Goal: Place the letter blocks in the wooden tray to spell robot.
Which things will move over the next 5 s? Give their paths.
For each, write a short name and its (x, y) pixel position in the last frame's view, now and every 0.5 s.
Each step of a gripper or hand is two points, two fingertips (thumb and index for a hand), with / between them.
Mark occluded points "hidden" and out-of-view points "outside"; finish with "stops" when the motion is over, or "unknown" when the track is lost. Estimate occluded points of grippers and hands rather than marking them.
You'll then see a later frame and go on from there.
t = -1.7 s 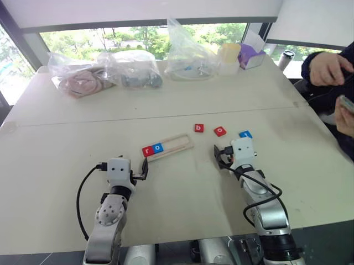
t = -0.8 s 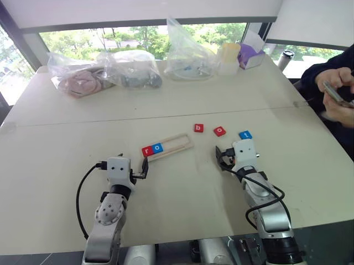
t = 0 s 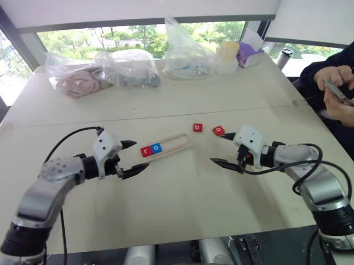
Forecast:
wooden tray: (165, 147) (166, 147) (166, 147) (167, 148) (167, 148) (170, 150) (181, 163) (188, 174) (190, 174) (186, 174) (178, 174)
red letter r block: (146, 151) (147, 151) (148, 151) (148, 151) (148, 152) (151, 154) (160, 164) (168, 174) (169, 174) (165, 175) (156, 176)
blue letter o block: (156, 148) (157, 148) (157, 148) (158, 148) (158, 148) (161, 151) (170, 162) (179, 173) (180, 173) (176, 173) (167, 174)
red letter b block: (197, 128) (198, 128) (199, 128) (199, 128) (200, 128) (200, 129) (200, 129) (200, 129) (200, 129) (196, 129) (187, 129)
red letter o block: (218, 131) (219, 131) (220, 131) (220, 131) (220, 132) (220, 132) (221, 132) (221, 132) (221, 132) (216, 132) (207, 131)
left gripper: (137, 142)/(150, 163) (140, 143)/(149, 164) (143, 143)/(148, 164) (146, 143)/(151, 163) (148, 144)/(152, 162) (151, 146)/(155, 164) (160, 156)/(163, 176) (169, 165)/(170, 186) (170, 164)/(171, 187) (163, 164)/(164, 188) (141, 165)/(144, 188)
right gripper: (218, 136)/(210, 158) (217, 136)/(209, 160) (216, 136)/(208, 161) (216, 137)/(208, 162) (216, 137)/(207, 163) (216, 138)/(207, 164) (217, 139)/(209, 164) (218, 139)/(210, 165) (219, 139)/(211, 165) (216, 138)/(208, 164) (207, 131)/(197, 154)
hand on the left: (353, 78)/(347, 80) (353, 79)/(347, 81) (353, 79)/(348, 82) (353, 81)/(348, 86) (353, 83)/(348, 91) (352, 84)/(348, 96) (353, 84)/(350, 96) (353, 84)/(347, 93) (352, 80)/(342, 89) (340, 68)/(322, 78) (320, 55)/(310, 76)
hand on the right: (353, 99)/(326, 89) (353, 100)/(327, 90) (353, 100)/(327, 90) (353, 101)/(327, 92) (353, 102)/(326, 93) (353, 103)/(325, 95) (353, 103)/(327, 96) (353, 103)/(327, 96) (353, 101)/(327, 94) (346, 89)/(320, 87) (335, 77)/(308, 81)

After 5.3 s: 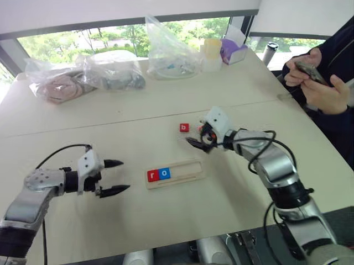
red letter b block: (184, 128) (188, 127) (187, 127) (186, 126) (191, 130) (221, 153) (232, 160) (234, 161) (235, 161) (236, 161) (222, 160)
red letter o block: (205, 130) hidden hidden hidden hidden (211, 131) stops
left gripper: (124, 163)/(131, 185) (139, 138)/(149, 162) (139, 137)/(151, 160) (137, 136)/(150, 157) (137, 135)/(152, 156) (154, 139)/(165, 162) (159, 140)/(169, 163) (157, 145)/(167, 168) (152, 146)/(162, 170) (148, 146)/(159, 171) (147, 148)/(158, 172)
right gripper: (200, 121)/(185, 139) (186, 117)/(178, 131) (185, 118)/(180, 131) (183, 119)/(181, 131) (188, 124)/(189, 135) (223, 147)/(218, 158) (232, 153)/(227, 163) (240, 147)/(227, 163) (236, 146)/(228, 167) (233, 150)/(233, 173) (220, 152)/(222, 168)
hand on the left: (317, 51)/(308, 77) (322, 54)/(310, 84) (323, 56)/(311, 85) (327, 61)/(316, 87) (336, 63)/(324, 90) (336, 62)/(323, 89) (336, 62)/(322, 88) (335, 62)/(325, 86) (339, 65)/(328, 89) (341, 67)/(328, 90) (340, 69)/(325, 89)
hand on the right: (333, 77)/(305, 81) (339, 91)/(308, 87) (331, 89)/(308, 87) (337, 91)/(313, 89) (348, 94)/(322, 93) (351, 88)/(322, 91) (351, 85)/(321, 90) (352, 85)/(323, 90) (353, 89)/(326, 88) (353, 86)/(324, 84) (351, 84)/(322, 82)

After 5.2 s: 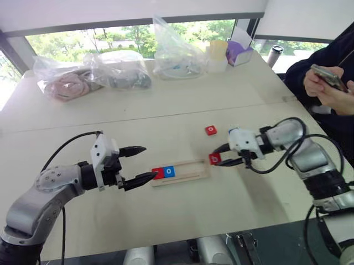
red letter b block: (215, 159) (195, 165) (186, 168) (182, 169) stops
red letter o block: (211, 130) (213, 130) (213, 130) (213, 130) (213, 130) hidden hidden (216, 137) (225, 149) (230, 157) (233, 162)
right gripper: (213, 152)/(215, 165) (193, 159)/(196, 171) (184, 162)/(186, 174) (179, 161)/(182, 179) (181, 145)/(181, 169) (190, 125)/(186, 146) (203, 127)/(198, 143) (216, 129)/(209, 140) (228, 138)/(221, 153) (233, 142)/(227, 162) (235, 146)/(232, 169)
hand on the left: (340, 70)/(323, 88) (341, 71)/(326, 89) (337, 66)/(325, 87) (335, 64)/(324, 87) (332, 64)/(323, 85) (331, 64)/(323, 83) (339, 64)/(324, 84) (348, 64)/(326, 84) (350, 67)/(327, 85) (346, 71)/(324, 85) (342, 70)/(323, 85)
hand on the right: (350, 83)/(320, 82) (353, 86)/(324, 83) (352, 87)/(324, 83) (351, 86)/(324, 84) (352, 87)/(323, 84) (353, 92)/(323, 85) (353, 93)/(325, 84) (353, 94)/(328, 82) (353, 95)/(328, 85) (353, 96)/(324, 88) (353, 96)/(322, 89)

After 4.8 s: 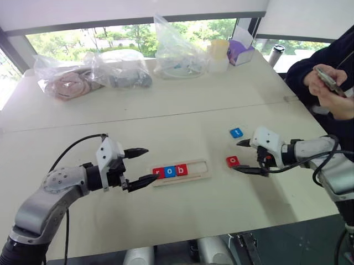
red letter o block: (233, 162) (233, 162) (231, 158) (206, 162) (199, 168) (195, 167) (194, 167) (197, 172) stops
right gripper: (236, 144)/(231, 168) (233, 149)/(233, 171) (231, 153)/(231, 165) (205, 156)/(207, 168) (197, 161)/(199, 174) (193, 161)/(195, 173) (192, 159)/(195, 174) (190, 153)/(196, 178) (201, 137)/(201, 161) (201, 139)/(200, 163) (196, 146)/(199, 172)
hand on the left: (344, 74)/(322, 85) (340, 65)/(324, 85) (340, 70)/(322, 87) (343, 70)/(324, 87) (344, 70)/(324, 87) (346, 71)/(324, 87) (343, 69)/(324, 86) (343, 71)/(323, 86) (341, 72)/(323, 86) (342, 70)/(324, 86) (340, 67)/(323, 86)
hand on the right: (353, 97)/(322, 89) (353, 95)/(322, 89) (353, 87)/(320, 89) (353, 91)/(322, 90) (353, 90)/(322, 90) (353, 90)/(322, 90) (350, 91)/(321, 90) (350, 88)/(321, 89) stops

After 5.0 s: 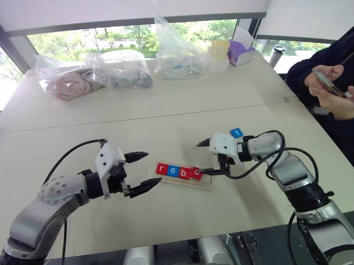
blue letter t block: (237, 133) (237, 133) (237, 133) (238, 134) (240, 135) (243, 141) (242, 156) (241, 171) (242, 177) (236, 177) (221, 177)
left gripper: (149, 153)/(162, 178) (149, 153)/(162, 178) (149, 154)/(162, 178) (151, 154)/(164, 178) (154, 153)/(166, 177) (156, 153)/(169, 177) (158, 153)/(170, 178) (161, 154)/(171, 179) (159, 154)/(170, 178) (156, 153)/(168, 178) (155, 152)/(167, 177)
right gripper: (196, 146)/(199, 172) (198, 143)/(197, 168) (191, 143)/(192, 168) (210, 137)/(207, 156) (229, 132)/(222, 145) (247, 134)/(235, 141) (247, 145)/(240, 161) (247, 157)/(245, 180) (242, 161)/(245, 185) (234, 167)/(238, 185) (222, 170)/(223, 184)
hand on the left: (340, 67)/(323, 86) (342, 70)/(324, 86) (343, 71)/(324, 87) (343, 70)/(324, 87) (342, 69)/(324, 87) (342, 68)/(324, 87) (343, 69)/(325, 87) (344, 70)/(326, 87) (347, 73)/(328, 88) (346, 74)/(327, 89) (345, 71)/(326, 89)
hand on the right: (350, 88)/(321, 89) (351, 88)/(321, 89) (352, 89)/(322, 91) (353, 89)/(322, 91) (353, 90)/(322, 91) (353, 90)/(322, 91) (353, 92)/(323, 91) stops

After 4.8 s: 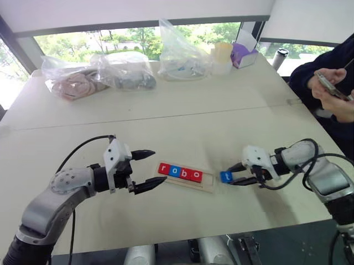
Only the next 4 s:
blue letter t block: (226, 177) (213, 177) (209, 177) stops
right gripper: (227, 170)/(230, 183) (215, 171)/(214, 184) (212, 171)/(211, 184) (211, 171)/(210, 185) (211, 169)/(209, 190) (214, 161)/(211, 185) (215, 156)/(211, 179) (217, 152)/(212, 174) (218, 150)/(212, 172)
hand on the left: (343, 72)/(325, 88) (347, 71)/(328, 89) (349, 73)/(330, 90) (349, 74)/(330, 90) (350, 77)/(341, 90) (349, 80)/(346, 92) (349, 77)/(341, 90) (349, 74)/(337, 88) (348, 73)/(336, 88)

